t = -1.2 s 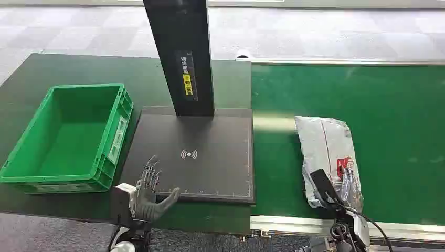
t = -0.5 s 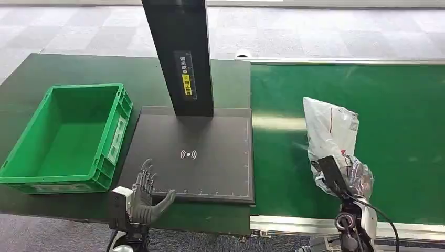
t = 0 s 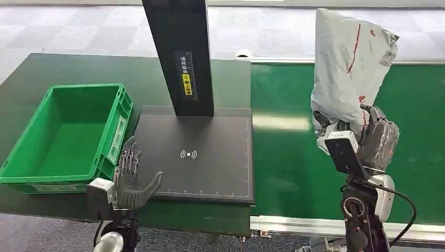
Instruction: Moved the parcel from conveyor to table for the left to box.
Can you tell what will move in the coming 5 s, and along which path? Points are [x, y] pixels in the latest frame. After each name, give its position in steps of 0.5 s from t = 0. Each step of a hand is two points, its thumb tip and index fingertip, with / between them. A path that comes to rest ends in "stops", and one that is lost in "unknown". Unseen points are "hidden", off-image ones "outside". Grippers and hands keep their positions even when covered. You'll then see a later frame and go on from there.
grey plastic mailer parcel: [350, 79] [204, 108] [170, 136] [187, 135] [207, 127] [209, 139] [212, 162] [212, 162] [220, 162] [217, 152] [144, 106]
left robot hand: [161, 173]/[133, 138] [129, 151]/[89, 119] [110, 150]/[64, 121] [104, 153]/[56, 125] [103, 155]/[55, 127] [106, 155]/[60, 127] [123, 160]/[83, 130] [175, 180]/[154, 135] [220, 194]/[222, 157] [227, 174]/[225, 152] [154, 109]/[134, 93]
right robot hand: [317, 114]/[350, 108] [202, 142]/[228, 120] [172, 167]/[200, 138] [182, 162]/[209, 138] [197, 155]/[228, 127] [206, 160]/[237, 120] [221, 164]/[246, 123] [250, 155]/[286, 120] [296, 152]/[348, 121] [314, 157]/[372, 131] [323, 159]/[385, 137]

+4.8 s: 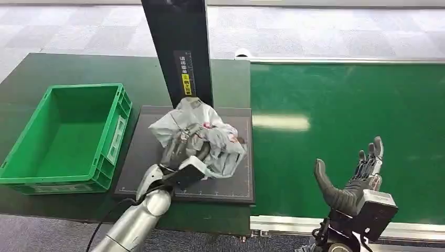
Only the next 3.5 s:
grey plastic mailer parcel: [200, 138] [59, 57] [56, 68] [52, 80] [70, 98] [74, 111] [75, 115] [75, 116]
left robot hand: [207, 145]/[197, 127] [75, 54]/[40, 43] [81, 59]/[49, 50] [88, 63]/[57, 58] [99, 79]/[75, 68] [106, 80]/[76, 66] [113, 105]/[80, 83] [120, 137]/[86, 103]
right robot hand: [319, 161]/[378, 138] [330, 156]/[396, 135] [324, 151]/[389, 127] [318, 145]/[382, 119] [316, 143]/[379, 116] [323, 143]/[389, 119] [322, 152]/[384, 130] [319, 164]/[375, 143]

